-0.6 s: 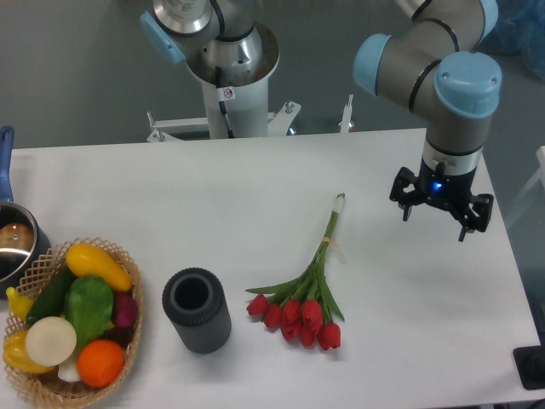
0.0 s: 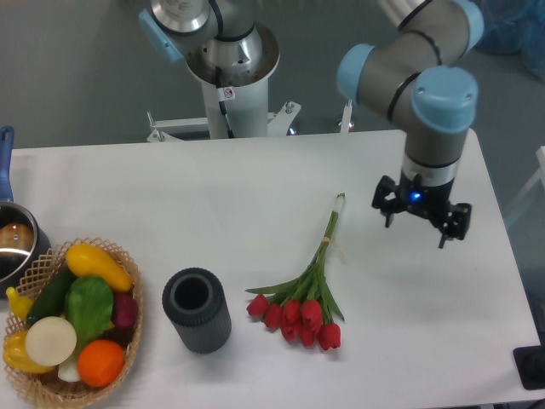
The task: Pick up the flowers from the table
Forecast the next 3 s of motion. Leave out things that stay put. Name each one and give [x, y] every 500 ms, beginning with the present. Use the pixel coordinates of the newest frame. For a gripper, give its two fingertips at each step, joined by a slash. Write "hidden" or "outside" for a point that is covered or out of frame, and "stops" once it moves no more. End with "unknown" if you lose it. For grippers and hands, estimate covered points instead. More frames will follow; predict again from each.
red tulip bouquet: [307, 288] [307, 288] [307, 288] [307, 288] [318, 285] [349, 274] [380, 268]
gripper: [447, 240]/[398, 220] [382, 259]/[337, 242] [346, 287]/[304, 270] [329, 292]/[293, 277] [313, 284]/[313, 284] [353, 270]/[353, 270] [383, 266]/[383, 266]

